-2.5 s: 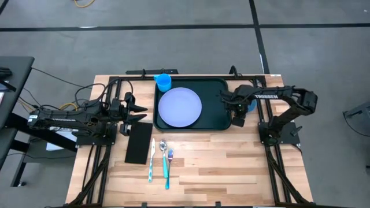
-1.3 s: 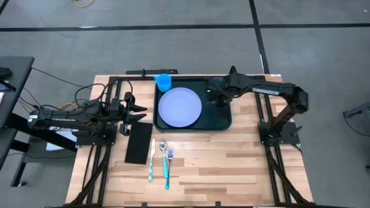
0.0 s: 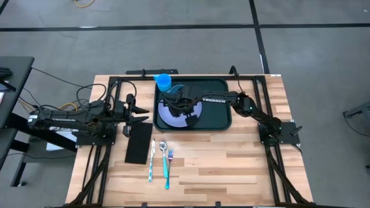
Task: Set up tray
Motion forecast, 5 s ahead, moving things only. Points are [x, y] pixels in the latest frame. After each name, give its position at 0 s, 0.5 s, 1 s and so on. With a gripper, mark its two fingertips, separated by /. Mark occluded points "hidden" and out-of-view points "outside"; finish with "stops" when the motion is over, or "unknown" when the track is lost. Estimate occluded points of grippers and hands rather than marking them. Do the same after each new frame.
blue bowl: [179, 97] [178, 98] [177, 100] [177, 103] stops
robot's left gripper: [150, 111]/[149, 116] [150, 111]/[149, 116] [150, 111]/[149, 116] [150, 111]/[149, 116] [150, 111]/[149, 116] [150, 111]/[149, 116] [150, 111]/[149, 116] [150, 108]/[150, 113] [150, 110]/[151, 114] [151, 121]/[152, 124] [135, 142]/[136, 145]
robot's right gripper: [187, 110]/[187, 110] [185, 112]/[185, 112] [186, 114]/[186, 114] [186, 113]/[186, 113] [186, 115]/[186, 115] [186, 115]/[185, 114] [188, 114]/[187, 111] [190, 110]/[189, 106] [197, 110]/[196, 107] [203, 117]/[203, 114] [206, 132]/[205, 129]

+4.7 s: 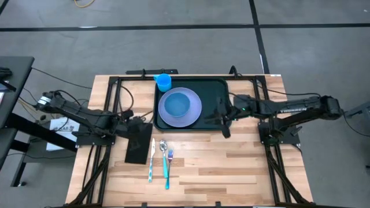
black napkin: [139, 143] [139, 143] [139, 143] [139, 143] [139, 143] [139, 143] [141, 143] [145, 142] [155, 132] [167, 132] [173, 132]
robot's left gripper: [142, 130]/[142, 132] [135, 145]/[135, 149] [135, 159]/[134, 164] [135, 159]/[135, 165] [132, 159]/[132, 164] [132, 159]/[132, 160] [127, 154]/[127, 154] [137, 141]/[137, 141] [149, 123]/[149, 123] [159, 125]/[159, 125] [167, 126]/[167, 126]
robot's right gripper: [205, 123]/[204, 120] [204, 134]/[203, 130] [204, 134]/[203, 130] [204, 134]/[203, 130] [204, 134]/[203, 130] [204, 134]/[203, 130] [204, 134]/[203, 130] [204, 134]/[203, 130] [202, 123]/[202, 119] [198, 121]/[198, 115] [181, 131]/[181, 121]

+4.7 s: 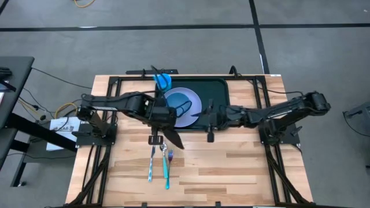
black napkin: [171, 135] [175, 131] [175, 132] [176, 131] [177, 130] [176, 128] [176, 126] [186, 121] [199, 135] [206, 122] [205, 141]
robot's left gripper: [165, 126]/[165, 126] [167, 126]/[167, 126] [167, 125]/[167, 125] [167, 124]/[167, 124] [167, 124]/[167, 124] [167, 124]/[167, 124] [169, 116]/[169, 121] [161, 94]/[164, 105] [145, 91]/[150, 102] [160, 122]/[162, 133] [153, 112]/[154, 121]
robot's right gripper: [191, 125]/[191, 117] [180, 134]/[179, 123] [187, 141]/[185, 130] [179, 134]/[179, 123] [178, 128]/[178, 119] [179, 121]/[179, 120] [179, 120]/[179, 120] [186, 115]/[186, 115] [203, 126]/[203, 126] [210, 123]/[210, 123] [209, 134]/[209, 134]

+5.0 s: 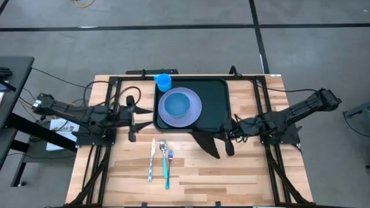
black napkin: [205, 141] [203, 130] [212, 119] [213, 114] [214, 108] [215, 105] stops
robot's left gripper: [153, 112]/[154, 121] [152, 112]/[152, 121] [152, 113]/[153, 122] [152, 114]/[153, 123] [152, 114]/[153, 124] [153, 115]/[153, 124] [153, 115]/[153, 124] [153, 115]/[153, 124] [153, 115]/[153, 124] [153, 116]/[153, 124] [156, 126]/[155, 135]
robot's right gripper: [209, 134]/[209, 134] [208, 115]/[208, 115] [216, 103]/[216, 103] [218, 95]/[218, 95] [217, 92]/[217, 92] [220, 90]/[220, 90] [218, 92]/[218, 92] [218, 92]/[219, 91] [217, 93]/[221, 90] [220, 90]/[227, 85] [218, 95]/[226, 89]

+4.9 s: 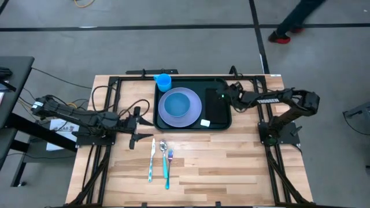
robot's left gripper: [155, 125]/[154, 134] [159, 125]/[158, 134] [163, 125]/[164, 132] [169, 140]/[174, 144] [165, 151]/[172, 154] [164, 153]/[170, 157] [165, 155]/[171, 158] [164, 160]/[170, 163] [165, 161]/[171, 164] stops
robot's right gripper: [218, 93]/[225, 87] [207, 114]/[213, 106] [212, 123]/[216, 112] [222, 104]/[229, 94] [223, 107]/[229, 97] stops

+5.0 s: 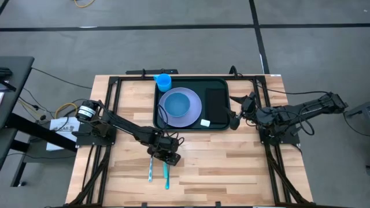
robot's right gripper: [223, 107]/[229, 97] [223, 107]/[229, 97] [223, 107]/[229, 97] [223, 107]/[229, 97] [223, 106]/[229, 97] [223, 111]/[229, 101] [223, 114]/[229, 103] [223, 114]/[228, 104] [223, 116]/[227, 106] stops

